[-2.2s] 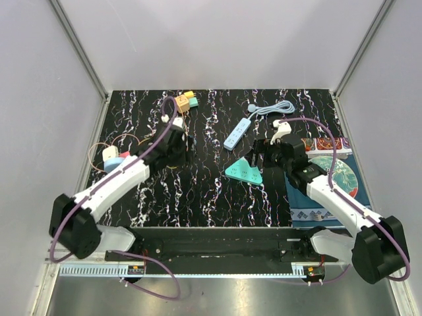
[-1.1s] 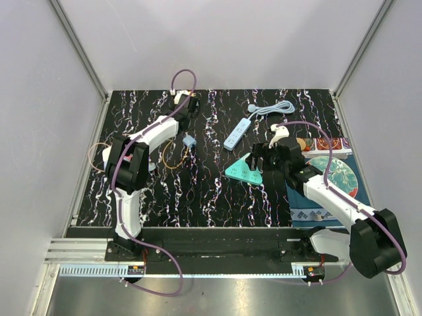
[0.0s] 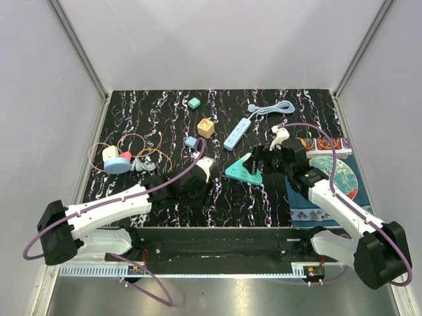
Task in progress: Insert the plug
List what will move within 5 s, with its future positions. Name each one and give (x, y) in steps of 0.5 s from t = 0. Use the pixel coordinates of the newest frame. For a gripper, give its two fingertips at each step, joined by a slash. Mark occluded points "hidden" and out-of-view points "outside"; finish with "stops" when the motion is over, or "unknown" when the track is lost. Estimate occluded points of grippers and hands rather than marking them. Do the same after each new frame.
small blue plug: (191, 142) (191, 142) hidden (191, 142) (191, 142) hidden hidden hidden hidden hidden (228, 174)
left gripper: (214, 186)/(208, 207) (187, 159)/(186, 185) (191, 141)/(190, 161) (199, 135)/(196, 146) (198, 137)/(192, 146) (197, 140)/(191, 150) (207, 152)/(202, 163) (225, 167)/(220, 177) (236, 171)/(231, 181) (237, 171)/(232, 180) (225, 173)/(221, 188)
right gripper: (255, 147)/(250, 174) (253, 150)/(248, 176) (251, 151)/(246, 178) (249, 153)/(245, 179) (249, 153)/(245, 180) (250, 152)/(246, 179) (251, 145)/(245, 174) (252, 139)/(246, 169) (249, 141)/(245, 171) (245, 147)/(242, 174) (229, 164)/(234, 174)

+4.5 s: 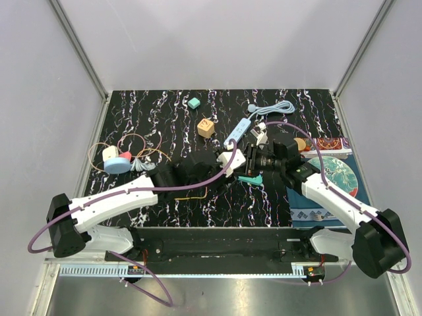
small blue plug: hidden (228, 174) (229, 171) (229, 170) (229, 169) (229, 169) (229, 170) (228, 170) (215, 168) (210, 167) (210, 166)
left gripper: (237, 171)/(232, 180) (224, 173)/(220, 189) (219, 176)/(214, 192) (223, 174)/(219, 191) (227, 169)/(228, 182) (229, 166)/(232, 176) (229, 166)/(231, 177) (227, 167)/(229, 177) (215, 164)/(214, 175) (210, 162)/(208, 174) (211, 161)/(208, 172)
right gripper: (245, 147)/(241, 174) (228, 165)/(233, 174) (229, 163)/(235, 173) (229, 162)/(236, 172) (229, 162)/(236, 171) (229, 161)/(236, 171) (229, 162)/(236, 171) (231, 161)/(237, 172) (248, 150)/(246, 170) (253, 146)/(247, 172) (247, 149)/(241, 175)

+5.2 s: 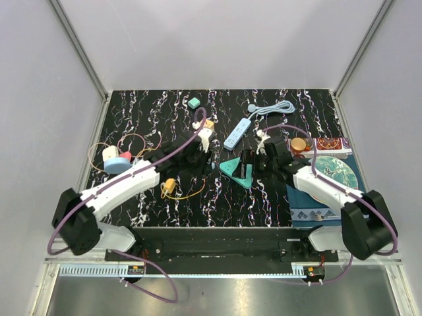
teal triangular power strip: (238, 171) (238, 171) (238, 171) (238, 171) (238, 171) (238, 171) (238, 171) (235, 171) (230, 174) (226, 175) (225, 175)
small blue plug: (210, 165) (216, 165) (221, 165) (223, 165) (223, 165) (224, 165) (223, 166) (220, 167) (215, 168) (212, 169) (210, 169)
left gripper: (211, 160)/(208, 172) (215, 160)/(216, 170) (218, 161)/(225, 168) (220, 161)/(227, 167) (220, 161)/(228, 168) (221, 161)/(228, 169) (219, 162)/(227, 169) (217, 162)/(224, 170) (212, 163)/(220, 171) (209, 164)/(217, 172) (208, 165)/(216, 172)
right gripper: (245, 151)/(239, 177) (252, 151)/(247, 177) (260, 151)/(255, 176) (262, 151)/(257, 176) (261, 152)/(256, 176) (258, 148)/(253, 172) (256, 146)/(249, 169) (253, 148)/(243, 169) (251, 151)/(238, 171) (249, 153)/(235, 172) (249, 153)/(233, 172)

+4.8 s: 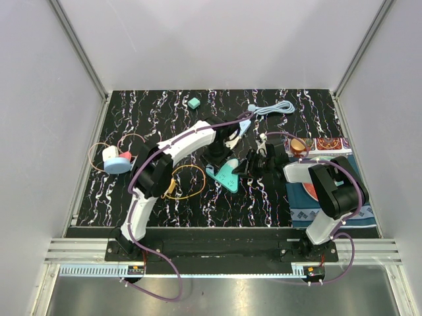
left gripper: (208, 165)/(216, 172) (208, 165)/(216, 172) (205, 163)/(223, 171) (206, 165)/(219, 174) (207, 167)/(216, 178) (207, 169)/(213, 181) (206, 170)/(211, 182) (207, 169)/(213, 181) (208, 169)/(215, 180) (208, 168)/(216, 179) (210, 167)/(219, 177)

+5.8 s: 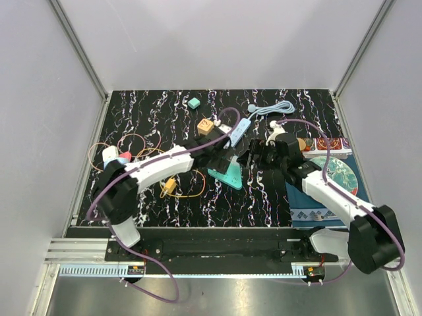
yellow plug with cable: (169, 186) (169, 186) (170, 186) (172, 186) (174, 185) (187, 175) (200, 165) (204, 163) (205, 160) (205, 158) (211, 160)
left gripper: (212, 165)/(224, 174) (186, 173)/(199, 178) (164, 183)/(177, 186) (166, 184)/(178, 186) (168, 184)/(180, 186) (184, 173)/(191, 178) (198, 163)/(202, 170) (202, 162)/(206, 168) (203, 159)/(207, 165) (203, 158)/(206, 164) (204, 158)/(196, 173)
right gripper: (252, 140)/(240, 163) (254, 145)/(242, 167) (254, 149)/(244, 172) (252, 152)/(240, 175) (249, 155)/(236, 179) (232, 163)/(227, 185) (214, 171)/(216, 191) (212, 168)/(209, 189) (212, 163)/(207, 186) (211, 162)/(207, 183) (214, 160)/(213, 172)

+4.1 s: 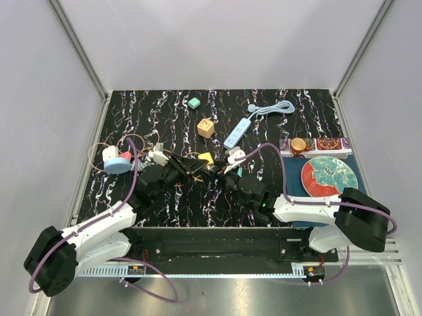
teal triangular power strip: (227, 172) (227, 172) (227, 172) (227, 172) (229, 172) (231, 172) (241, 173) stops
small blue plug: hidden hidden hidden (216, 167) hidden hidden hidden (229, 178) stops
yellow plug with cable: (205, 159) (205, 158) (213, 161) (224, 176) hidden hidden (257, 177) stops
left gripper: (203, 159)/(206, 165) (203, 158)/(205, 164) (205, 159)/(192, 177) (188, 150)/(189, 171) (201, 150)/(203, 172) (223, 153)/(221, 176) (235, 163)/(233, 190) (220, 156)/(219, 184) stops
right gripper: (212, 163)/(206, 185) (211, 162)/(207, 183) (215, 159)/(215, 169) (226, 169)/(226, 186) (234, 168)/(235, 187) (242, 165)/(243, 184) (253, 170)/(258, 177) (251, 169)/(259, 175) stops

